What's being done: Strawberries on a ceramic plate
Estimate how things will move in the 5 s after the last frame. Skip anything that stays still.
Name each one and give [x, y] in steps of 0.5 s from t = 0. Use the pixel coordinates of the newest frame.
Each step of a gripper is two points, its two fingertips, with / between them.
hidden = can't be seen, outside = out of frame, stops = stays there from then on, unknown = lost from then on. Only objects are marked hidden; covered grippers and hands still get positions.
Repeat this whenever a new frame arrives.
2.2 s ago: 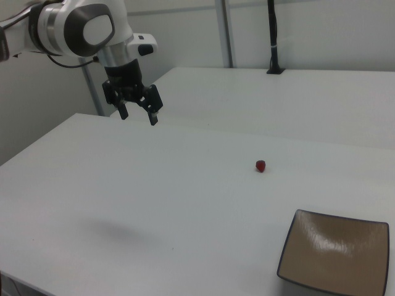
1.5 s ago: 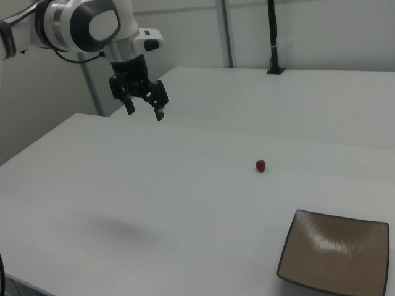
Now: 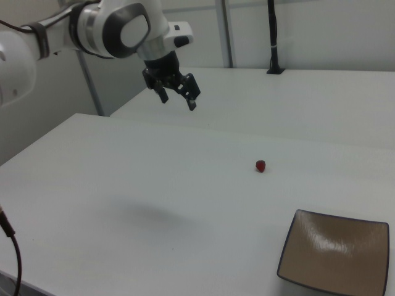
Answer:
red strawberry: [260, 166] [260, 166] [260, 166] [260, 166] [260, 166] [260, 166] [260, 166] [260, 166] [260, 161] [260, 152] [248, 144]
gripper: [192, 108]/[167, 102] [222, 115]/[197, 108] [245, 124]/[221, 118] [260, 139]/[237, 133] [265, 152]/[242, 146] [265, 158]/[243, 152] [268, 165]/[245, 159] [267, 166]/[253, 162] [264, 165]/[257, 163] [266, 153]/[258, 151] [258, 143]/[250, 141]

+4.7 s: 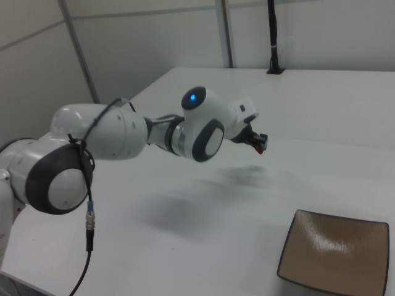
red strawberry: [260, 148] [240, 141] [233, 144] [253, 165] [273, 186] [294, 208] [315, 229] [333, 247] [335, 252] [337, 257] [338, 261]
gripper: [265, 148]/[257, 146] [251, 143]/[242, 141] [226, 137]/[217, 135] [241, 151]/[232, 149] [276, 178]/[264, 176] [309, 211]/[295, 210] [338, 238]/[324, 237] [344, 244]/[325, 243] [356, 231]/[314, 231] [307, 176]/[267, 172] [215, 133]/[182, 126]

